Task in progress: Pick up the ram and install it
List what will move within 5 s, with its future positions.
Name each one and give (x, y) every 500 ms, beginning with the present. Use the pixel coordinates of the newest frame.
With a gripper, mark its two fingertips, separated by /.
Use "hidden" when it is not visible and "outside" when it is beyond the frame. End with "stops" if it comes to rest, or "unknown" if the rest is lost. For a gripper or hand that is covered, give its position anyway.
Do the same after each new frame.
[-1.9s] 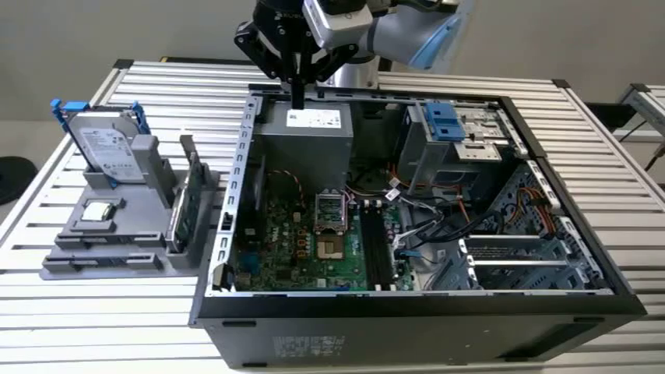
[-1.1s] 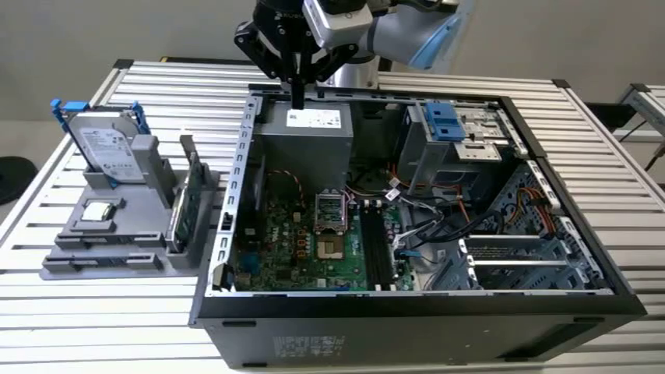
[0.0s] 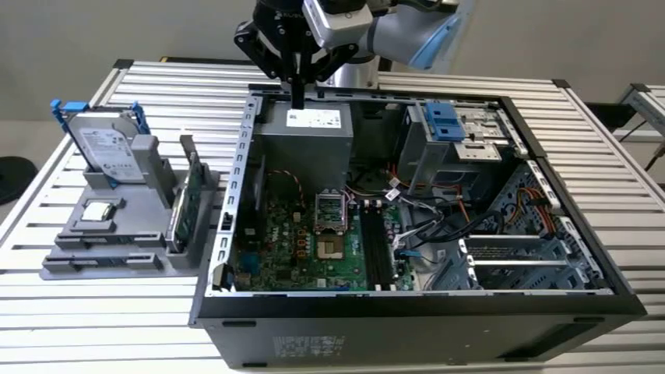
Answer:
gripper: (298, 105)/(298, 105) (298, 105)/(298, 105) (298, 105)/(298, 105) (298, 105)/(298, 105) (298, 105)/(298, 105) (298, 105)/(298, 105) (293, 105)/(293, 105) (287, 105)/(287, 105) (282, 105)/(282, 105) (279, 105)/(279, 105) (276, 105)/(276, 105)

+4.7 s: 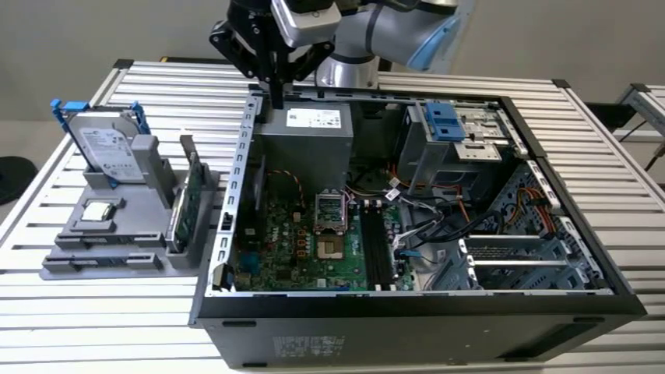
gripper: (278, 105)/(278, 105) (274, 104)/(274, 104) (268, 104)/(268, 104) (264, 104)/(264, 104) (260, 104)/(260, 104) (257, 104)/(257, 104) (253, 104)/(253, 104) (249, 104)/(249, 104) (245, 104)/(245, 104) (241, 104)/(241, 104) (237, 104)/(237, 104)

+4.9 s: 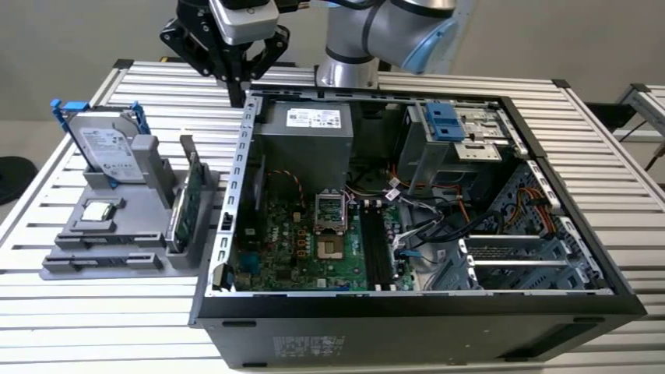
gripper: (238, 104)/(238, 104) (234, 104)/(234, 104) (230, 104)/(230, 104) (227, 104)/(227, 104) (223, 104)/(223, 104) (219, 103)/(219, 103) (216, 103)/(216, 103) (213, 103)/(213, 103) (209, 103)/(209, 103) (205, 103)/(205, 103) (200, 103)/(200, 103)

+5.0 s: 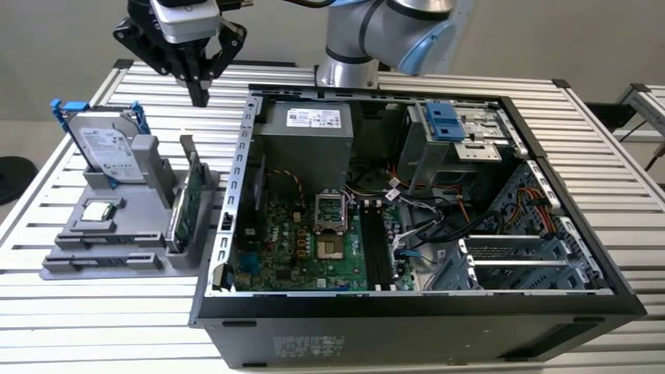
gripper: (200, 103)/(200, 103) (196, 103)/(196, 103) (192, 103)/(192, 103) (187, 103)/(187, 103) (181, 103)/(181, 103) (176, 103)/(176, 103) (170, 102)/(170, 102) (164, 102)/(164, 102) (158, 102)/(158, 102) (152, 102)/(152, 102) (146, 102)/(146, 102)

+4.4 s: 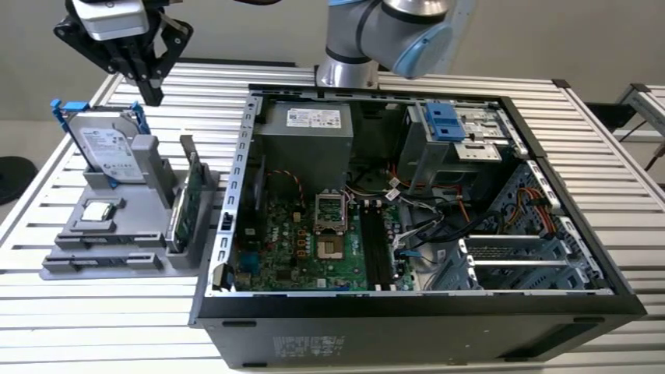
gripper: (154, 102)/(154, 102) (148, 102)/(148, 102) (142, 102)/(142, 102) (136, 102)/(136, 102) (130, 102)/(130, 102) (124, 102)/(124, 102) (117, 101)/(117, 101) (109, 101)/(109, 101) (100, 101)/(100, 101) (92, 101)/(92, 101) (86, 101)/(86, 101)

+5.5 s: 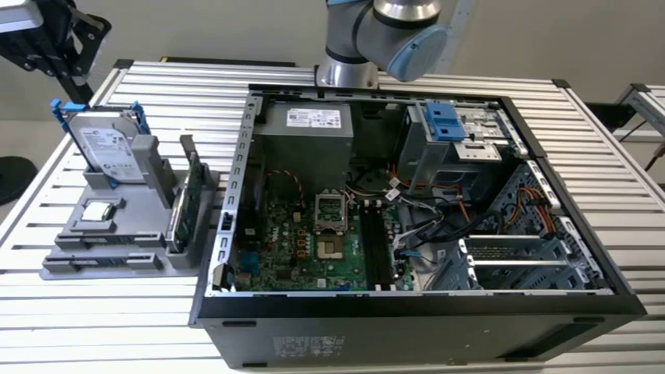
gripper: (83, 101)/(83, 101) (83, 101)/(83, 101) (82, 101)/(82, 101) (79, 102)/(79, 102) (76, 103)/(76, 103) (73, 104)/(73, 104) (71, 105)/(71, 105) (69, 106)/(69, 106) (67, 107)/(67, 107) stops

